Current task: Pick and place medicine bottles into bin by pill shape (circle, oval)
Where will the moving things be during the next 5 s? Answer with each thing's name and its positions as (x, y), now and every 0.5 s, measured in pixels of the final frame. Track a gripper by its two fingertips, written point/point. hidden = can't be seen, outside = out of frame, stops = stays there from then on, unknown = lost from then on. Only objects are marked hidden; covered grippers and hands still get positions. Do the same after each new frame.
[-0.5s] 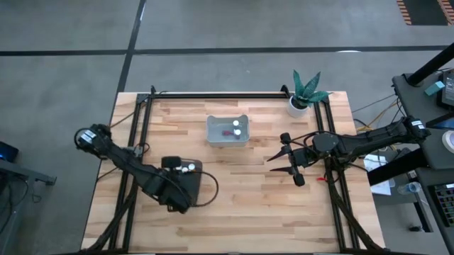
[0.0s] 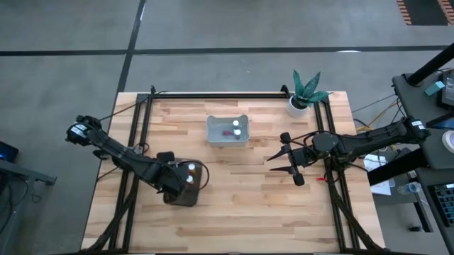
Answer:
robot's left gripper: (176, 175)/(176, 179) (180, 174)/(181, 178) (179, 174)/(180, 180) (178, 175)/(179, 181) (178, 174)/(179, 183) (186, 172)/(186, 182) (210, 161)/(209, 165) (198, 143)/(198, 143) (183, 139)/(183, 139) (171, 137)/(171, 138) (170, 139)/(170, 139)
robot's right gripper: (270, 169)/(267, 160) (270, 169)/(267, 160) (270, 169)/(267, 160) (270, 169)/(267, 161) (270, 169)/(267, 161) (270, 169)/(267, 161) (270, 166)/(268, 157) (272, 157)/(271, 148) (281, 152)/(280, 143) (290, 150)/(289, 142) (293, 152)/(292, 144)

